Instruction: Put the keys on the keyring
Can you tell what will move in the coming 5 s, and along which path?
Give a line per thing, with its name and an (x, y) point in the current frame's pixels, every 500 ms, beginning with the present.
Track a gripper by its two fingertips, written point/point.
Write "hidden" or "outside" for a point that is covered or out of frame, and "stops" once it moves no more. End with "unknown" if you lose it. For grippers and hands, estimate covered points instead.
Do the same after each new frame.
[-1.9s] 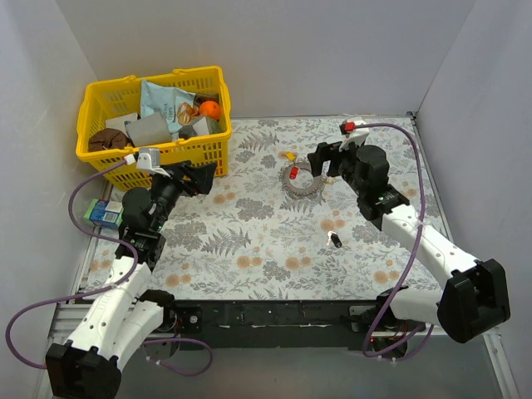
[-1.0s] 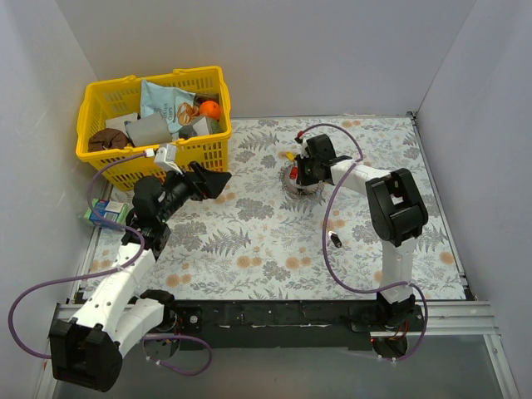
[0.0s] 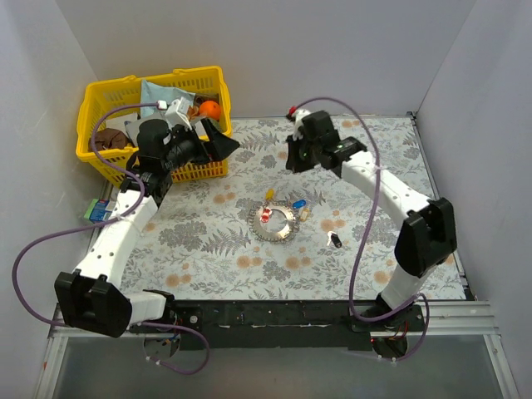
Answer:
large metal keyring with tagged keys: (274, 222) (274, 222) (274, 222) (274, 222) (274, 222) (274, 222) (274, 222) (274, 222) (274, 223) (273, 232) (273, 234)
robot's left gripper: (218, 147)/(239, 143) (216, 195)/(235, 184) (235, 213)/(260, 205) (255, 217)/(281, 211) (258, 216)/(284, 210) (247, 219)/(274, 215) (228, 217)/(254, 209) (228, 212)/(253, 202) stops
robot's right gripper: (286, 169)/(286, 169) (298, 210)/(317, 206) (294, 207)/(315, 202) (297, 221)/(310, 218) (295, 234)/(304, 233) (292, 231)/(300, 229) (284, 214)/(294, 211) (264, 223)/(274, 218) (259, 236)/(269, 231) (260, 247)/(269, 242) (289, 175)/(302, 174)

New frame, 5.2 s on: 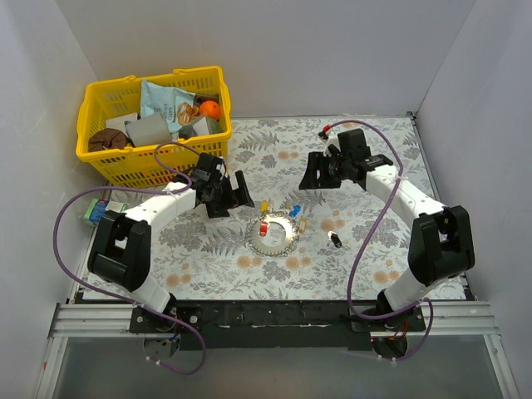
large metal keyring with tagged keys: (273, 234) (273, 234) (273, 234) (273, 234) (273, 234) (273, 234) (273, 234) (273, 234) (272, 234) (264, 227) (246, 218)
robot's left gripper: (229, 215)/(254, 205) (233, 215)/(256, 206) (233, 215)/(255, 207) (237, 221)/(258, 215) (235, 218)/(255, 211) (221, 215)/(239, 204) stops
robot's right gripper: (299, 187)/(312, 187) (295, 197)/(307, 196) (272, 209)/(283, 206) (269, 206)/(279, 203) (262, 210)/(272, 206) (251, 210)/(261, 205) (249, 215)/(255, 212) (252, 218)/(256, 216) (254, 220)/(254, 220) (249, 212)/(249, 212) (244, 190)/(244, 190)

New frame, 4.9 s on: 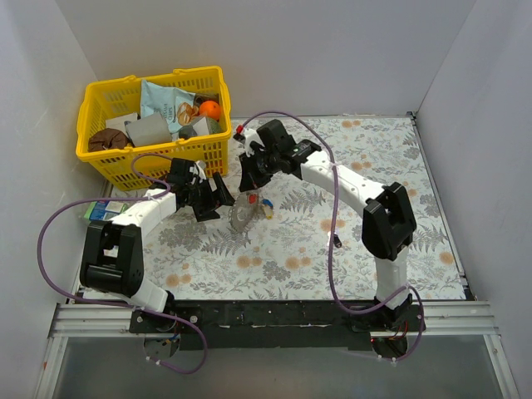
large metal keyring with tagged keys: (244, 211) (250, 235) (252, 244) (252, 244) (252, 244) (252, 244) (249, 237) stops
robot's left gripper: (220, 216)/(237, 204) (218, 215)/(236, 203) (220, 216)/(237, 205) (238, 224)/(256, 217) (249, 239)/(258, 236) (248, 240)/(256, 238) (247, 226)/(258, 224) (243, 216)/(266, 213) (227, 217)/(247, 207) stops
robot's right gripper: (240, 190)/(240, 190) (270, 238)/(270, 238) (274, 246)/(277, 244) (266, 230)/(274, 224) (270, 228)/(277, 222) (269, 229)/(277, 223) (270, 230)/(278, 225) (270, 232)/(278, 227) (268, 228)/(276, 224) (268, 231)/(273, 228) (267, 238)/(271, 236)

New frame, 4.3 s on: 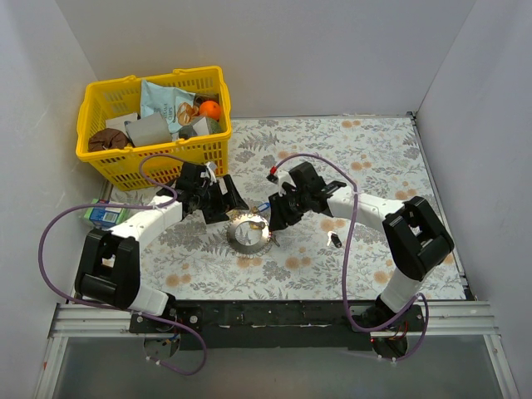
robot's right gripper: (269, 229)/(274, 226) (267, 237)/(271, 234) (268, 237)/(273, 234) (268, 238)/(273, 235) (268, 236)/(268, 236) (267, 236)/(267, 236) (267, 238)/(268, 237) (268, 241)/(272, 238) (269, 243)/(272, 241) (267, 244)/(269, 243) (267, 243)/(267, 243)

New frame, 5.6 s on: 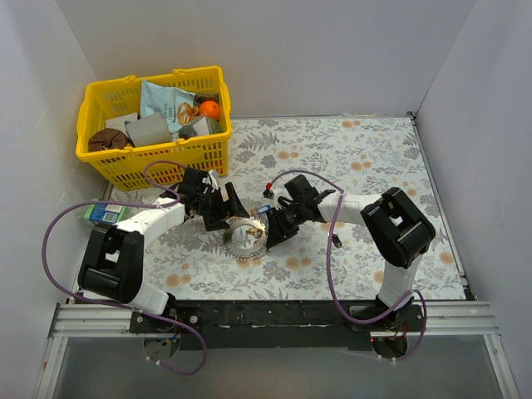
robot's left gripper: (229, 226)/(249, 215) (229, 228)/(248, 217) (234, 230)/(251, 221) (255, 239)/(267, 234) (254, 244)/(266, 239) (254, 244)/(266, 239) (253, 238)/(266, 234) (252, 236)/(265, 231) stops

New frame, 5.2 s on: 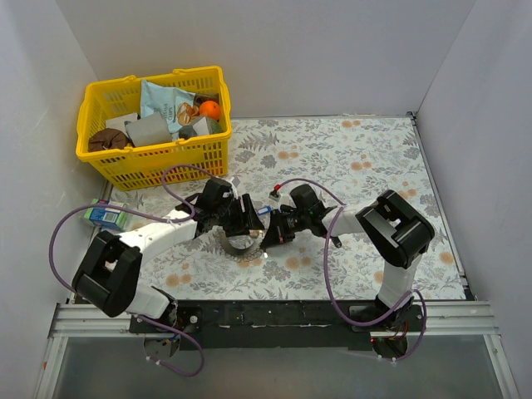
large metal keyring with tagged keys: (242, 237) (240, 232) (242, 229) (247, 227) (256, 221) (260, 220) (259, 215) (261, 212) stops
robot's left gripper: (250, 232)/(263, 227) (249, 225)/(263, 221) (250, 207)/(262, 204) (249, 189)/(260, 189) (253, 174)/(261, 177) (254, 177)/(260, 180) (257, 184)/(260, 187) (259, 192)/(261, 194) (260, 189)/(263, 193) stops
robot's right gripper: (260, 246)/(260, 246) (256, 235)/(256, 235) (253, 226)/(253, 226) (252, 210)/(252, 210) (255, 196)/(255, 196) (258, 197)/(258, 197) (261, 192)/(261, 192) stops

